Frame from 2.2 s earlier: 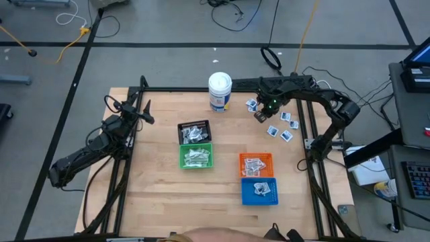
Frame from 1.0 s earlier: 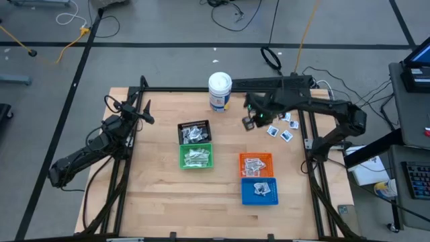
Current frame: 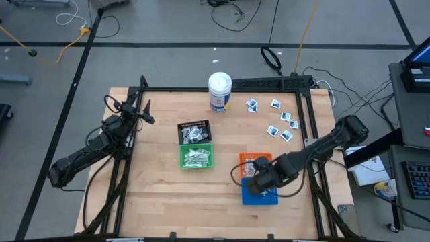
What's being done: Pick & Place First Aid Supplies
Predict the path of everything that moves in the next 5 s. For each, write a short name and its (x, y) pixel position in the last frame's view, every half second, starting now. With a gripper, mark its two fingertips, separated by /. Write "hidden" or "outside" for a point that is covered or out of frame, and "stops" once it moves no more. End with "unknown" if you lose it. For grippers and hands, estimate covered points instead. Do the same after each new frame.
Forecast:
robot's right gripper: (262, 183)/(262, 183) (261, 189)/(261, 189) (256, 194)/(262, 190) (257, 189)/(261, 181) (253, 175)/(252, 166) (250, 137)/(250, 129) (256, 105)/(259, 98) (256, 103)/(260, 97) (251, 110)/(254, 104) (253, 112)/(254, 111) (256, 113)/(256, 113)

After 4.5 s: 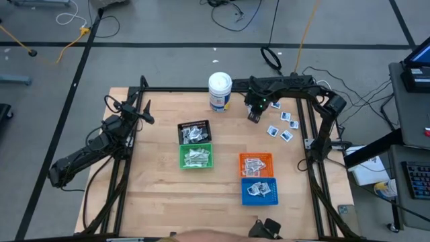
blue and white wipe packet: (252, 108) (255, 109) (257, 110) (256, 129) (257, 162) hidden hidden (249, 190) stops
robot's right gripper: (253, 112)/(254, 111) (256, 113)/(256, 113) (260, 112)/(260, 112) (256, 131)/(256, 131) (259, 164)/(259, 164) (261, 188)/(261, 188) (257, 189)/(257, 189) (251, 193)/(255, 185) (252, 178)/(251, 168) (249, 137)/(251, 128) (259, 105)/(264, 98)

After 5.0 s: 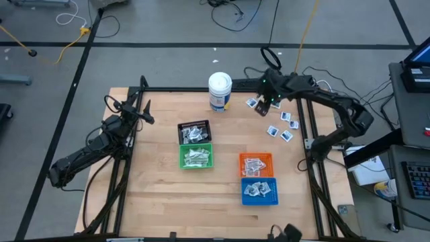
blue and white wipe packet: (251, 102) (251, 102) (251, 102) (251, 102) (251, 102) (251, 102) hidden hidden (253, 135) hidden hidden
robot's right gripper: (259, 105)/(264, 98) (261, 93)/(267, 87) (254, 93)/(259, 88) (250, 102)/(256, 97) (250, 103)/(254, 99) (252, 102)/(252, 102) (259, 98)/(259, 98) (267, 104)/(267, 104) (258, 133)/(258, 133) (259, 169)/(259, 169) (256, 187)/(256, 187)

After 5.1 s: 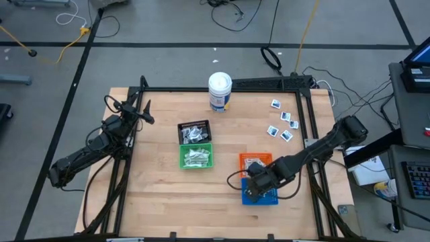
robot's right gripper: (256, 189)/(256, 189) (261, 192)/(261, 192) (260, 189)/(265, 182) (249, 170)/(252, 159) (247, 131)/(253, 124) (269, 93)/(278, 91) (278, 87)/(288, 87) (277, 87)/(287, 86) (273, 100)/(283, 99) (271, 103)/(280, 102) (274, 104)/(274, 104)

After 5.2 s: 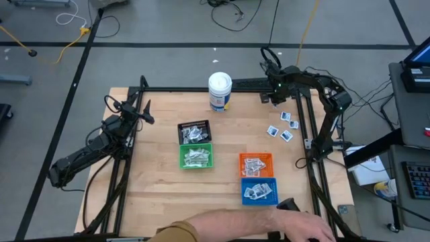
blue and white wipe packet: (275, 103) hidden hidden hidden hidden hidden hidden (251, 188) stops
robot's right gripper: (275, 104)/(275, 104) (280, 98)/(280, 98) (274, 111)/(274, 111) (265, 150)/(265, 150) (263, 184)/(263, 184) (257, 189)/(257, 189) (253, 191)/(257, 187) (248, 173)/(254, 166) (250, 140)/(255, 134) (266, 114)/(273, 112) (270, 109)/(278, 109)

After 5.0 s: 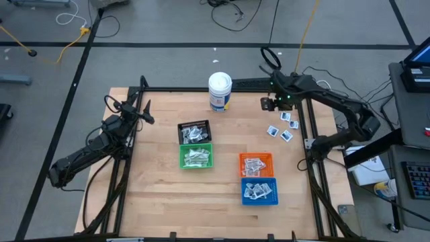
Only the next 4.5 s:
blue and white wipe packet: (272, 131) (272, 131) (272, 131) (272, 128) (272, 124) (270, 126) (263, 146) (260, 169) (261, 194) hidden
robot's right gripper: (270, 109)/(278, 109) (266, 121)/(275, 122) (266, 127)/(274, 127) (267, 130)/(272, 130) (272, 128)/(272, 128) (271, 119)/(271, 119) (265, 134)/(265, 134) (265, 169)/(265, 169) (265, 185)/(265, 185) (264, 189)/(265, 188)

